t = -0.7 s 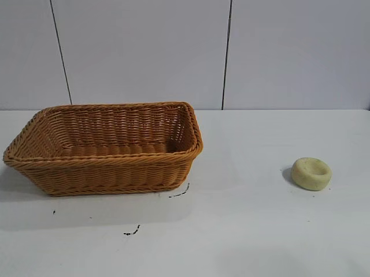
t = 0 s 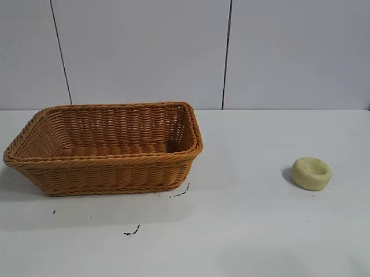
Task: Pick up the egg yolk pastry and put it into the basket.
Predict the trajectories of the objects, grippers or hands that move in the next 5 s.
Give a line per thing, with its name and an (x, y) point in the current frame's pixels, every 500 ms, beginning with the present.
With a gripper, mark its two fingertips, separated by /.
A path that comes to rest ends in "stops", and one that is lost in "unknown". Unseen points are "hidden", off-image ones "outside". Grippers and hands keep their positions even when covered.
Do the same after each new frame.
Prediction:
pale yellow egg yolk pastry: (311, 174) (311, 174) (311, 174) (311, 174) (311, 174) (312, 173) (302, 146) (284, 99) (256, 57) (156, 104) (123, 146)
black robot gripper: outside outside outside (326, 146)/(369, 141) (296, 172)/(349, 166) (298, 183)/(334, 175) (296, 155)/(318, 145) (278, 108)/(300, 96) (250, 67)/(272, 53) (152, 114)/(170, 100) (111, 140)/(144, 127)

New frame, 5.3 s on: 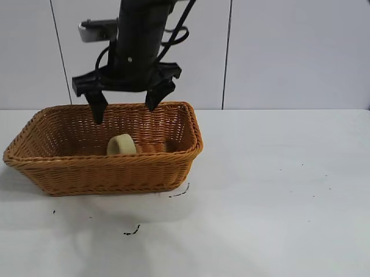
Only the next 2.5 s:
black robot gripper: (99, 124)/(151, 111) (183, 65)/(233, 61) (274, 68)/(326, 67) (295, 60)/(347, 63) (368, 53)/(369, 57) outside

